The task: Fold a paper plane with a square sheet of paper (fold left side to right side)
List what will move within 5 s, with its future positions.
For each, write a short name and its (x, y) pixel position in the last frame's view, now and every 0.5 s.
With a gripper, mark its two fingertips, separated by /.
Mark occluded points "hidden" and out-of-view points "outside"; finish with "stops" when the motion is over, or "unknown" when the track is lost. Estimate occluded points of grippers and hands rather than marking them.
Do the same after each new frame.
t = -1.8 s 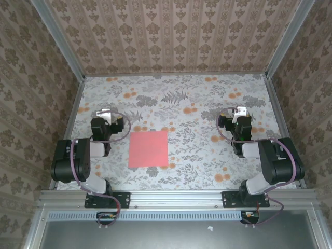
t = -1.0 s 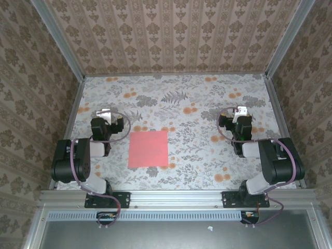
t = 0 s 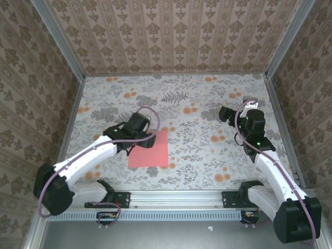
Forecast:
pink paper sheet: (148, 149) (148, 149) (161, 139) (163, 136) (166, 133) (167, 132) (164, 134) (169, 133) (168, 133) (167, 133) (165, 135)
robot's left gripper: (136, 134)/(150, 138) (144, 147)/(153, 150) (158, 138)/(165, 140) (163, 130)/(170, 132) (150, 136)/(155, 135) (151, 144)/(156, 143) (153, 144)/(157, 143) (153, 144)/(157, 143) (153, 144)/(157, 143) (152, 144)/(157, 143) (148, 142)/(155, 141)
robot's right gripper: (224, 107)/(241, 111) (221, 112)/(238, 115) (219, 113)/(237, 116) (210, 113)/(227, 115) (178, 120)/(194, 118) (171, 127)/(187, 124) (166, 133)/(181, 129) (172, 130)/(187, 126) (171, 123)/(186, 118) (170, 126)/(184, 122) (170, 127)/(183, 123)

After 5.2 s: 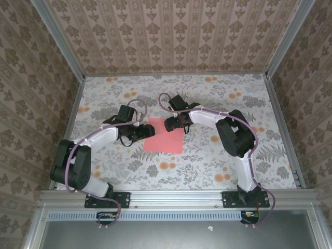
pink paper sheet: (164, 135) (164, 135) (163, 134) (167, 127) (171, 121) (171, 118) (171, 117) (172, 125) (171, 144) stops
robot's left gripper: (144, 138)/(154, 135) (146, 144)/(156, 139) (148, 145)/(156, 141) (148, 142)/(156, 138) (133, 117)/(142, 113) (149, 101)/(154, 106) (158, 105)/(158, 106) (161, 118)/(161, 118) (162, 135)/(162, 135) (159, 138)/(162, 137) (168, 134)/(173, 131)
robot's right gripper: (169, 127)/(183, 123) (169, 127)/(182, 123) (164, 129)/(178, 126) (166, 131)/(172, 130) (173, 114)/(174, 114) (172, 113)/(172, 112) (174, 111)/(175, 110) (188, 109)/(198, 107) (183, 129)/(184, 129) (183, 138)/(183, 138) (182, 137)/(183, 137)

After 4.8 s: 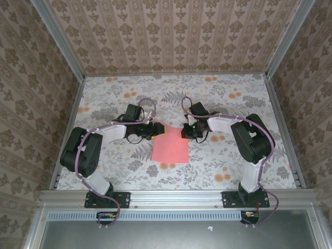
pink paper sheet: (171, 145) (176, 144) (178, 143) stops
robot's left gripper: (161, 135)/(166, 133) (171, 136)/(176, 132) (171, 134)/(176, 131) (172, 134)/(176, 131) (166, 135)/(173, 133) (169, 142)/(177, 141) stops
robot's right gripper: (182, 137)/(183, 137) (181, 136)/(183, 136) (183, 129)/(188, 130) (178, 137)/(181, 139) (186, 142)/(186, 142) (186, 142)/(187, 142) (192, 130)/(202, 132) (197, 128)/(210, 131) (197, 128)/(210, 131) (197, 130)/(210, 133) (196, 131)/(208, 134)

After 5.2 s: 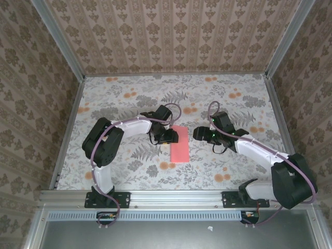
robot's left gripper: (168, 143)/(175, 143) (168, 143)/(175, 142) (168, 143)/(175, 143) (166, 142)/(174, 141) (171, 135)/(174, 134) (178, 144)/(180, 143) (172, 148)/(173, 148) (168, 145)/(168, 145) (175, 146)/(176, 146) stops
robot's right gripper: (195, 135)/(206, 137) (189, 142)/(192, 143) (185, 144)/(186, 144) (185, 145)/(186, 145) (185, 145)/(186, 145) (185, 145)/(186, 145) (185, 145)/(186, 145) (185, 145)/(186, 145) (185, 145)/(186, 145) (185, 143)/(186, 144) (177, 135)/(178, 135)

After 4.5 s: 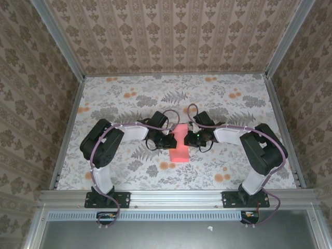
robot's left gripper: (175, 148)/(176, 148) (175, 148)/(176, 148) (175, 149)/(175, 149) (173, 154)/(173, 154) (172, 160)/(172, 160) (170, 163)/(170, 163) (172, 139)/(172, 139) (173, 146)/(173, 146) stops
robot's right gripper: (185, 144)/(186, 144) (177, 135)/(178, 135) (178, 136)/(179, 136) (178, 136)/(179, 136) (178, 136)/(179, 136) (178, 136)/(179, 136) (178, 136)/(179, 136) (178, 136)/(179, 136) (178, 132)/(181, 132) (184, 148)/(185, 148) (183, 156)/(184, 156)

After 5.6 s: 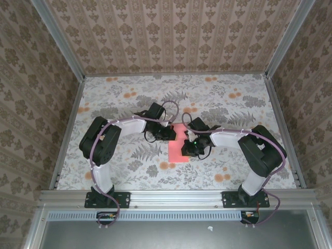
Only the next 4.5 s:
robot's left gripper: (175, 140)/(175, 140) (173, 142)/(173, 142) (172, 140)/(172, 140) (172, 134)/(172, 134) (173, 129)/(173, 129) (173, 123)/(173, 123) (173, 120)/(173, 120) (160, 119)/(161, 119) (173, 140)/(174, 140) (173, 146)/(173, 146)
robot's right gripper: (183, 155)/(184, 156) (183, 155)/(184, 155) (184, 154)/(185, 154) (184, 153)/(185, 153) (184, 151)/(185, 151) (184, 150)/(184, 150) (184, 151)/(185, 151) (183, 141)/(189, 141) (192, 133)/(201, 136) (190, 142)/(197, 146)

